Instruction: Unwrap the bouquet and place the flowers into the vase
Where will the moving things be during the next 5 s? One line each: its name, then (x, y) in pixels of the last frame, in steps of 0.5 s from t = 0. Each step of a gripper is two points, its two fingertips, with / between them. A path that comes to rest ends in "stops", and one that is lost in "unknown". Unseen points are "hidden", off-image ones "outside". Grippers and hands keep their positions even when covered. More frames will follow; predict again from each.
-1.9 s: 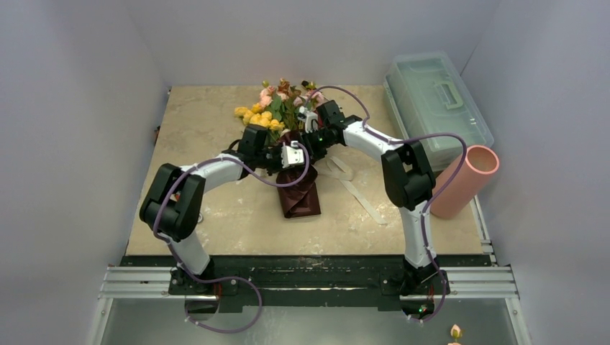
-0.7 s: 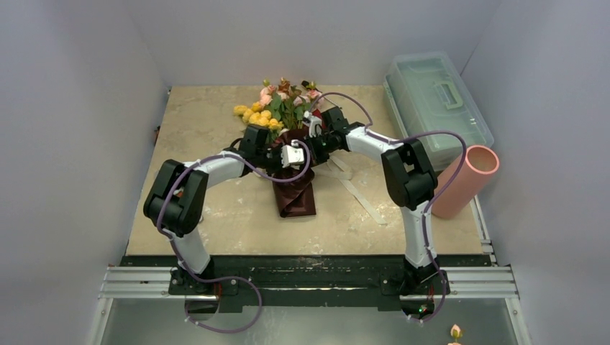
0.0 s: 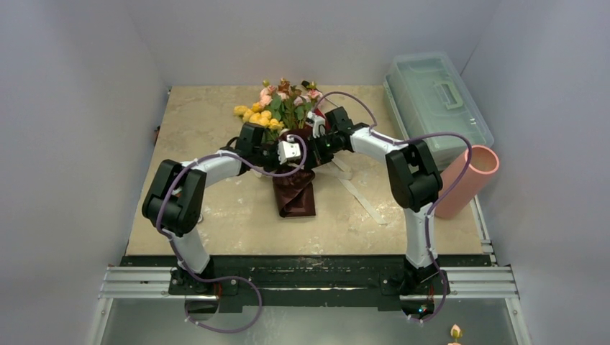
cream ribbon: (335, 172) (334, 172) (334, 172) (334, 172) (334, 171) (334, 171) (329, 170) (318, 167) stops
robot's left gripper: (287, 164)/(287, 165) (282, 159)/(282, 159) (282, 156)/(283, 161) (292, 159)/(293, 165) (295, 158)/(295, 162) (295, 160)/(295, 161) (294, 160)/(294, 161) (279, 151)/(279, 152) (275, 153)/(275, 153) (276, 153)/(278, 157) (301, 145)/(302, 152)
robot's right gripper: (306, 168)/(306, 168) (311, 170)/(311, 170) (315, 163)/(321, 160) (309, 161)/(316, 157) (303, 160)/(311, 157) (304, 159)/(308, 157) (306, 159)/(306, 159) (312, 162)/(312, 162) (320, 163)/(320, 163) (321, 162)/(326, 158) (317, 153)/(322, 150)

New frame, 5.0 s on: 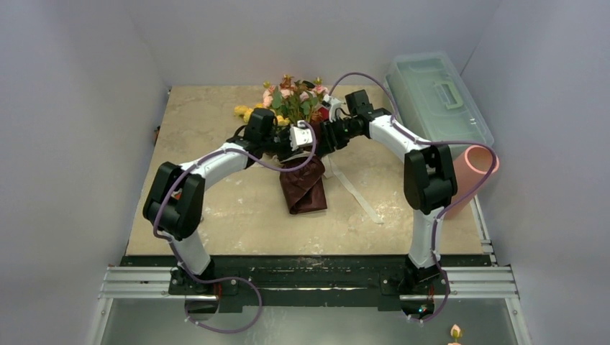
cream ribbon: (319, 165) (319, 165) (319, 165) (311, 159) (307, 157) (307, 156) (305, 156) (302, 155) (300, 154) (296, 153) (293, 153)
robot's left gripper: (302, 145)/(303, 151) (309, 149)/(310, 153) (308, 150)/(308, 151) (302, 130)/(303, 131) (296, 128)/(297, 128) (296, 126)/(297, 126) (290, 137)/(291, 138) (284, 130)/(291, 143) (298, 145)/(297, 160) (302, 145)/(299, 156) (300, 140)/(300, 141)
robot's right gripper: (316, 154)/(322, 151) (318, 153)/(324, 151) (318, 156)/(324, 154) (318, 156)/(324, 154) (309, 147)/(317, 142) (304, 143)/(309, 140) (303, 135)/(303, 135) (291, 128)/(292, 128) (284, 122)/(284, 122) (281, 124)/(281, 124) (280, 125)/(280, 125)

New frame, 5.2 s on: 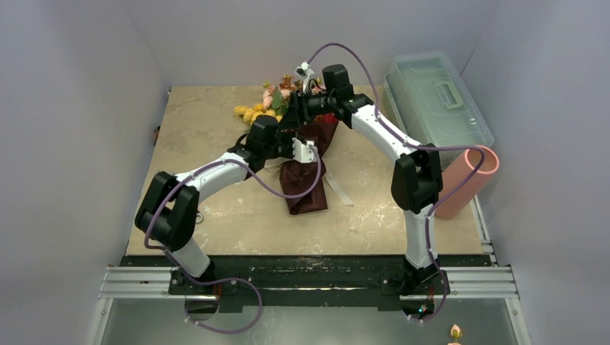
cream ribbon: (291, 153) (271, 157) (262, 151) (259, 150) (256, 149) (257, 164) (258, 179) (253, 189) (253, 189) (256, 187) (264, 182)
robot's left gripper: (298, 138)/(298, 139) (280, 109)/(280, 109) (273, 100)/(273, 101) (257, 92)/(258, 92) (241, 96)/(242, 97) (229, 143)/(229, 143) (222, 185)/(225, 193) (213, 160)/(225, 172) (216, 160)/(223, 166) (243, 145)/(243, 145) (317, 93)/(317, 93)
robot's right gripper: (277, 127)/(284, 123) (296, 126)/(305, 122) (293, 135)/(295, 133) (287, 120)/(287, 120) (288, 123)/(289, 122) (290, 127)/(291, 126) (291, 129)/(292, 127) (293, 131)/(296, 128) (304, 125)/(308, 122) (306, 127)/(314, 120) (321, 118)/(330, 111)

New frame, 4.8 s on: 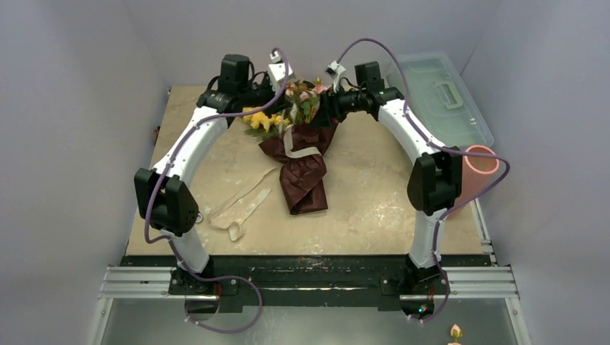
cream ribbon: (262, 182) (267, 181) (270, 177) (273, 173) (274, 172) (274, 172) (276, 170) (283, 164) (304, 149) (317, 144) (330, 126)
robot's left gripper: (293, 104)/(293, 104) (338, 76)/(339, 77) (339, 48)/(340, 49) (332, 45)/(333, 46) (327, 43)/(328, 44) (327, 39)/(327, 40) (327, 39)/(327, 40) (306, 63)/(307, 64) (314, 127)/(315, 127) (314, 134)/(317, 144) (315, 137)/(318, 146)
robot's right gripper: (310, 125)/(319, 118) (339, 132)/(350, 124) (322, 141)/(331, 135) (316, 149)/(323, 143) (325, 150)/(332, 144) (315, 155)/(321, 150) (315, 148)/(316, 147) (319, 132)/(319, 132) (334, 83)/(334, 83) (346, 57)/(346, 57) (358, 36)/(358, 35)

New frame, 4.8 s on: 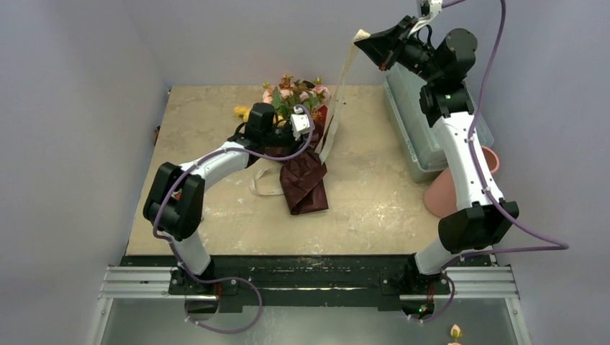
cream ribbon: (328, 133) (334, 110) (347, 112) (357, 112) (346, 125) (348, 128) (361, 109) (362, 110) (362, 113) (363, 115) (364, 123)
robot's left gripper: (311, 138)/(314, 147) (318, 140)/(322, 152) (329, 134)/(329, 135) (345, 110)/(345, 110) (355, 70)/(356, 71) (366, 79)/(366, 80) (354, 62)/(364, 86) (305, 55)/(325, 72) (286, 72)/(308, 85) (272, 84)/(295, 96) (274, 97)/(295, 109)
robot's right gripper: (356, 40)/(356, 39) (362, 25)/(363, 25) (374, 17)/(375, 17) (369, 58)/(370, 58) (358, 103)/(362, 101) (353, 99)/(360, 92) (362, 74)/(363, 73) (378, 22)/(379, 22) (367, 34)/(367, 34) (364, 79)/(364, 78) (356, 111)/(368, 105)

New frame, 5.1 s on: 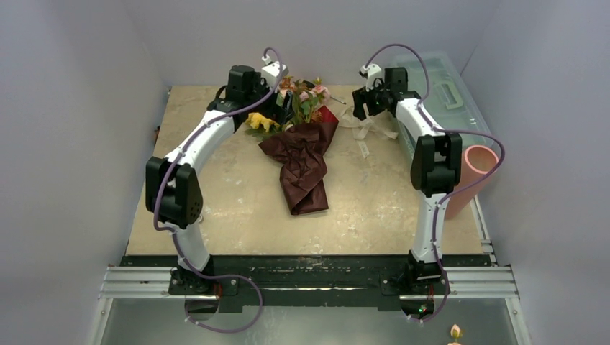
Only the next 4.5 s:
maroon wrapping paper: (302, 161) (302, 161) (302, 161) (301, 161) (300, 161) (296, 163) (294, 166) (284, 168) (274, 170) (270, 175)
robot's left gripper: (276, 101)/(296, 115) (314, 120)/(326, 142) (315, 128)/(323, 143) (314, 139)/(314, 139) (283, 120)/(284, 120) (253, 130)/(254, 131) (206, 130)/(226, 128) (195, 129)/(213, 121) (193, 120)/(210, 112) (205, 109)/(215, 104)
robot's right gripper: (354, 114)/(370, 106) (351, 105)/(369, 95) (348, 117)/(364, 108) (342, 119)/(358, 110) (325, 136)/(334, 128) (300, 160)/(302, 154) (274, 185)/(276, 175) (260, 196)/(263, 177) (242, 187)/(244, 164) (236, 200)/(236, 177)

